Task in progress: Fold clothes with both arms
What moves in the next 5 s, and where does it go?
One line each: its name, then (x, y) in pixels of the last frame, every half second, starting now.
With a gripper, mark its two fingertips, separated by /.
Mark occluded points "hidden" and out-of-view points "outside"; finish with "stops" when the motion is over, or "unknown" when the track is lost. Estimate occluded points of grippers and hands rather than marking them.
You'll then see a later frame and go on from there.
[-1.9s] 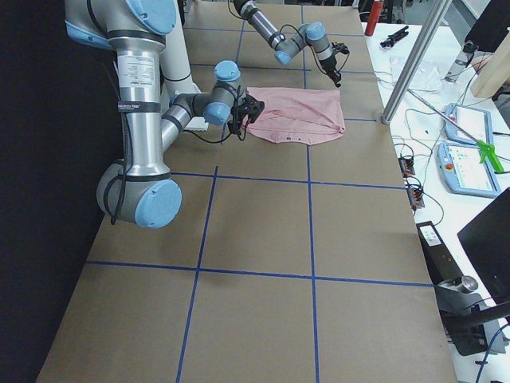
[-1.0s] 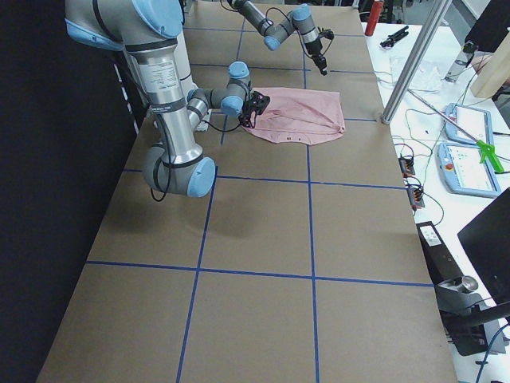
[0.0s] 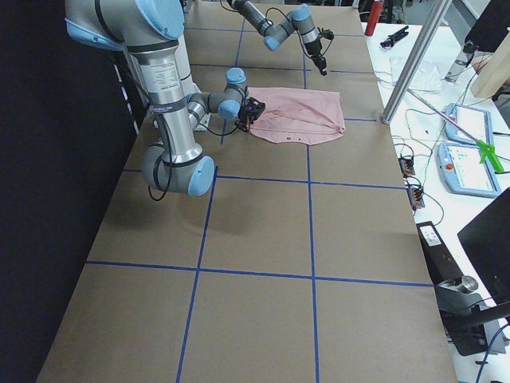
pink shirt: (296, 115) (296, 115) (295, 115) (295, 115) (295, 115) (295, 115) (294, 115) (289, 115) (284, 115) (285, 116) (292, 117)
robot's left gripper: (323, 77)/(325, 78) (323, 77)/(325, 78) (302, 76)/(304, 76) (270, 80)/(274, 81) (254, 87)/(259, 89) (248, 89)/(253, 92) (245, 90)/(250, 93) (246, 92)/(247, 92) (243, 85)/(243, 85) (240, 70)/(240, 70) (275, 68)/(275, 68)
robot's right gripper: (252, 124)/(246, 131) (250, 127)/(249, 128) (249, 123)/(249, 123) (249, 122)/(248, 123) (249, 122)/(249, 122) (249, 121)/(249, 122) (249, 121)/(248, 121) (248, 121)/(248, 121) (245, 122)/(245, 122) (243, 110)/(242, 110) (282, 108)/(282, 108)

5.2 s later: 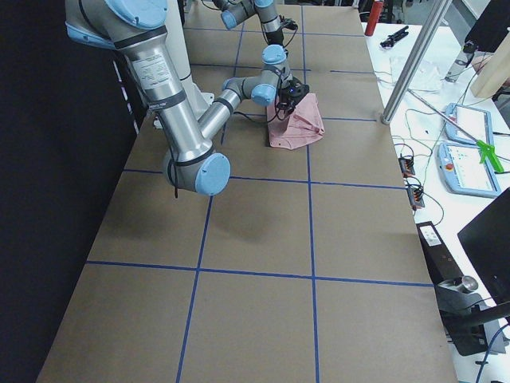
robot's left gripper: (283, 69)/(283, 69) (290, 69)/(290, 69) (304, 77)/(304, 77) (322, 78)/(325, 80) (324, 64)/(325, 66) (319, 27)/(318, 30) outside outside outside outside outside
robot's right gripper: (292, 109)/(291, 109) (301, 112)/(301, 112) (311, 119)/(311, 119) (334, 126)/(329, 133) (347, 140)/(340, 156) (357, 180)/(356, 202) (348, 219)/(352, 247) (319, 233)/(324, 262) (302, 222)/(305, 250) (284, 232)/(288, 260) (282, 227)/(287, 254)

